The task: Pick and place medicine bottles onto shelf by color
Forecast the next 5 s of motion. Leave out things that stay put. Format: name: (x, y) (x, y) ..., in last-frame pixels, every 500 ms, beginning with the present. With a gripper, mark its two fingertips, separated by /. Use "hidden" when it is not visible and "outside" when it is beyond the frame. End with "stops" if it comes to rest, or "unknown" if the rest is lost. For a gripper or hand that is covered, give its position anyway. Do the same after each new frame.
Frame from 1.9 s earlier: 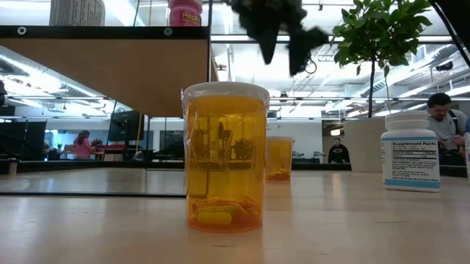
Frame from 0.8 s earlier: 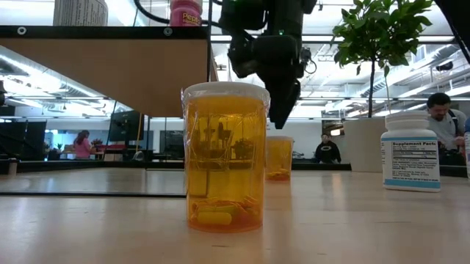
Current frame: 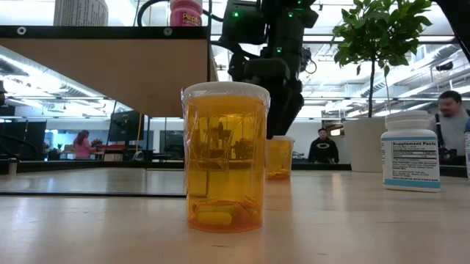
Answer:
orange pill bottle: (278, 159) (278, 159) (280, 151) (260, 94) (238, 55) (220, 28) (210, 23) (208, 23) (205, 23) (202, 22) (200, 21)
robot's left gripper: outside outside outside outside outside outside outside outside outside (195, 7)/outside (192, 12)/outside
robot's right gripper: (272, 138)/(280, 142) (273, 138)/(280, 142) (277, 134)/(284, 139) (254, 75)/(264, 86) (234, 22)/(247, 39) outside/(227, 21) (210, 2)/(222, 22) (207, 1)/(219, 21) (207, 5)/(219, 22) outside/(210, 15) outside/(211, 16)

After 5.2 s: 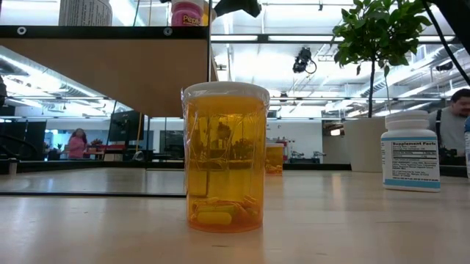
orange pill bottle: (200, 21) hidden hidden hidden hidden hidden (290, 158) stops
orange pill bottle: (273, 159) (273, 159) (273, 159) (273, 159) (273, 159) (273, 159) (282, 163) stops
white medicine bottle with black text: (86, 9) (87, 9) (88, 9) (88, 10) (90, 10) (92, 10) (95, 11) stops
robot's left gripper: (192, 12)/outside (191, 2)/outside (187, 3)/outside (169, 13)/outside (180, 8)/outside (172, 10)/outside (179, 7)/outside (185, 3)/outside (184, 3)/outside outside outside
robot's right gripper: outside/(210, 15) outside/(212, 11) outside/(211, 4) outside outside outside/(245, 1) outside/(283, 10) outside/(292, 9) (354, 2)/(379, 15) outside (456, 21)/outside

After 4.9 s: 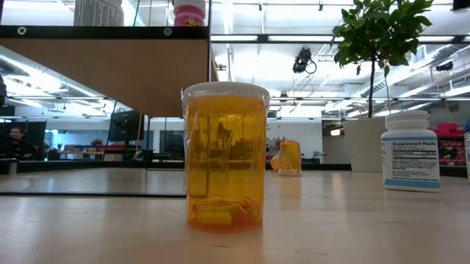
white supplement bottle with blue-striped label: (410, 152) (410, 152) (410, 152) (410, 152) (411, 152) (384, 112) (341, 53) hidden hidden hidden hidden
white medicine bottle with black text: (98, 12) (101, 12) (105, 13) (106, 14) (107, 14) (107, 14) (108, 14) (110, 15) (111, 15) (113, 15) (115, 16)
robot's right gripper: outside (445, 77)/(449, 77) (407, 87)/(410, 96) (412, 102)/(413, 113) (403, 123)/(406, 128) (415, 110)/(416, 117) outside outside outside outside outside

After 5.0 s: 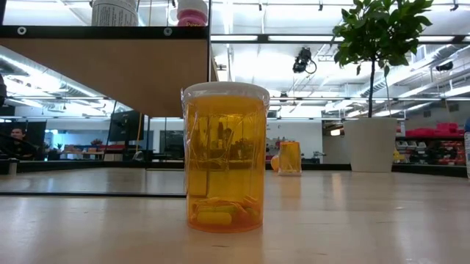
robot's left gripper: outside outside outside outside (149, 25)/(145, 12) (138, 47)/(131, 34) (132, 59)/(123, 46) (128, 73)/(116, 58) (130, 76)/(114, 55) (128, 64)/(110, 40) (110, 20)/outside

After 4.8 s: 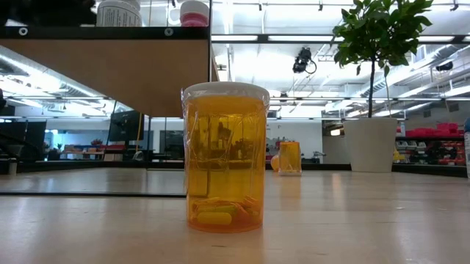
robot's left gripper: (122, 43)/(102, 17) outside outside outside (159, 13)/outside (148, 25)/(161, 5) stops
robot's right gripper: outside outside outside (282, 19)/(300, 32) (271, 79)/(286, 86) (280, 91)/(294, 97) (274, 98)/(291, 104) (272, 133)/(289, 136) (268, 150)/(286, 151) (268, 150)/(286, 152) (263, 149)/(283, 151)

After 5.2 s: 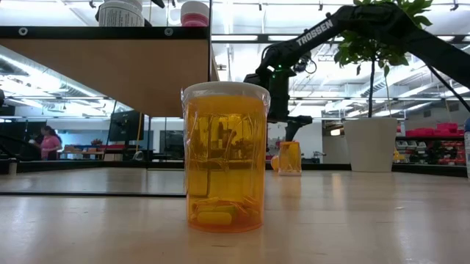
orange pill bottle: (281, 163) (279, 163) (278, 163) (277, 163) (275, 163) (274, 163) (274, 163) (270, 139) (262, 105) (250, 66) (237, 26)
robot's left gripper: (149, 24)/(163, 4) (149, 24)/(163, 4) (146, 26)/(160, 7) (146, 26)/(160, 7) (146, 26)/(160, 7) (146, 26)/(160, 7) (146, 26)/(160, 7) (146, 26)/(160, 7) (149, 24)/(161, 4) (152, 10)/outside outside
robot's right gripper: (264, 150)/(284, 151) (271, 158)/(291, 158) (268, 158)/(288, 158) (269, 165)/(287, 165) (266, 164)/(285, 165) (263, 164)/(280, 165) (265, 164)/(278, 165) (265, 151)/(277, 153) (243, 98)/(254, 104) (241, 85)/(250, 92) (231, 29)/(236, 41)

